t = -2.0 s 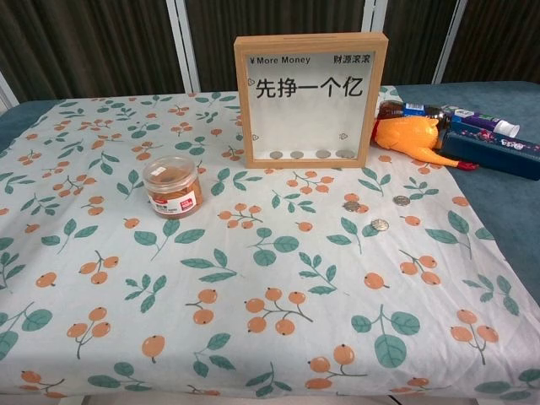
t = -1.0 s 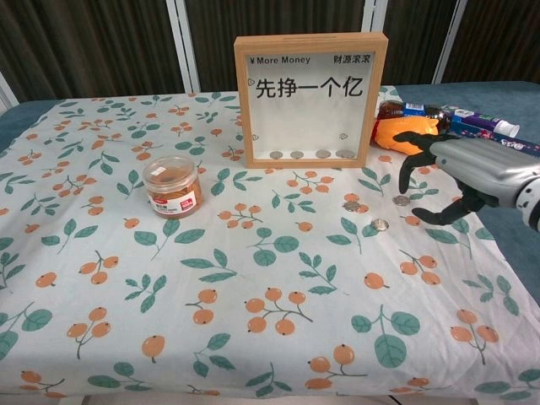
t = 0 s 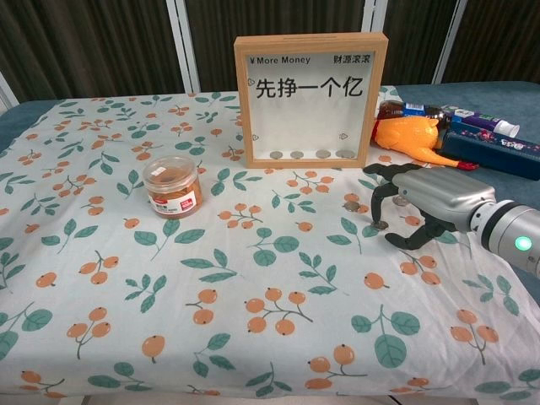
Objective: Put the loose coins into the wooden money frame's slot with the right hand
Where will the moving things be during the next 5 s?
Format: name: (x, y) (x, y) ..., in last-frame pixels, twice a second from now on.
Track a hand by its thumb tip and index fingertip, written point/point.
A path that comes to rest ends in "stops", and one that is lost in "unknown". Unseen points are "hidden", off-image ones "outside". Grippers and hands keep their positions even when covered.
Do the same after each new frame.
silver coin: (380, 224) (380, 224) (379, 222) (376, 218) (373, 205) (368, 176) hidden hidden (325, 18) (332, 28) (327, 35)
five-fingered robot hand: (387, 236)/(376, 222) (382, 234)/(374, 220) (378, 230)/(373, 220) (373, 221)/(370, 213) (368, 208)/(369, 202) (360, 151)/(361, 145) (343, 0)/(344, 0) outside (323, 21)/(324, 13) (329, 31)/(329, 23) (325, 36)/(325, 28)

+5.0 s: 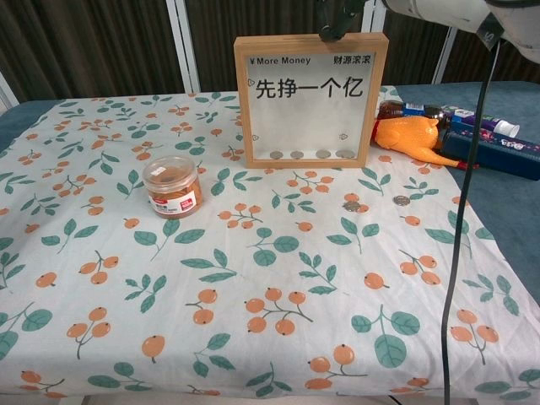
silver coin: (327, 35) (329, 134) (330, 154) stops
five-fingered robot hand: (325, 36)/(325, 28) (322, 22)/(319, 8) (367, 59)/(363, 10) (387, 175)/(380, 152) (370, 200)/(364, 189) (361, 209)/(356, 199) (360, 211)/(355, 201) (358, 212)/(353, 202) (355, 212)/(349, 202) (354, 212)/(348, 203) (349, 208)/(348, 202)

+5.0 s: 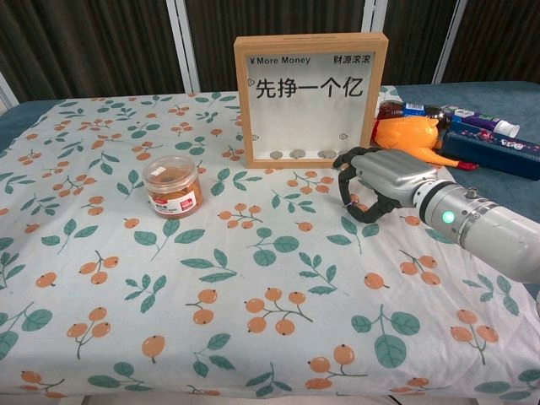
silver coin: (351, 204) (350, 199) (350, 189) (329, 114) hidden (321, 8) (326, 19) (326, 30) (328, 38) (324, 153) (317, 154)
five-fingered robot hand: (349, 208)/(348, 202) (347, 204)/(346, 198) (346, 193)/(345, 186) (323, 120)/(323, 112) outside (321, 14)/(320, 6) (324, 25)/(324, 16) (324, 36)/(325, 26) (327, 36)/(326, 25) (327, 25)/(321, 6) (384, 50)/(380, 26)

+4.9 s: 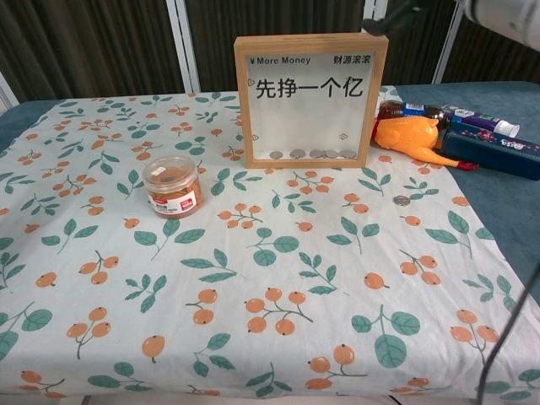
silver coin: (402, 201) (402, 201) (402, 201) (402, 201) (402, 201) (402, 201) (402, 202) (407, 202) (408, 198) (396, 167) (377, 100)
five-fingered robot hand: (364, 24)/(364, 0) (467, 151)/(440, 128) (439, 186)/(420, 166) (419, 209)/(406, 191) (413, 212)/(401, 195) (409, 211)/(399, 198) (408, 208)/(402, 199) (409, 206)/(408, 199) (407, 200)/(409, 195) (393, 169)/(395, 164) (375, 102)/(376, 95)

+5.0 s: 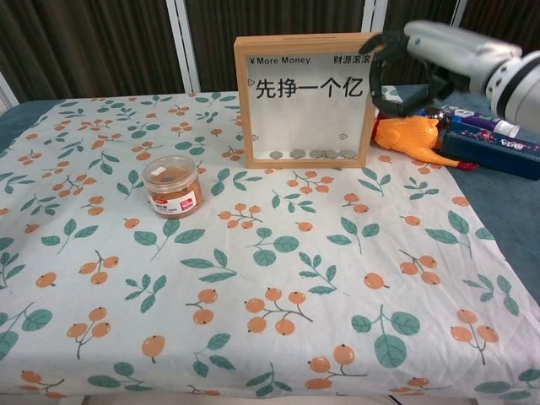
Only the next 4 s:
silver coin: (377, 100) hidden (330, 16) (337, 29) (333, 35) (279, 154) stops
five-fingered robot hand: (375, 102)/(376, 95) outside (330, 18)/(330, 10) (337, 30)/(337, 22) (330, 35)/(330, 26) (357, 31)/(350, 7) (478, 76)/(472, 27) outside outside

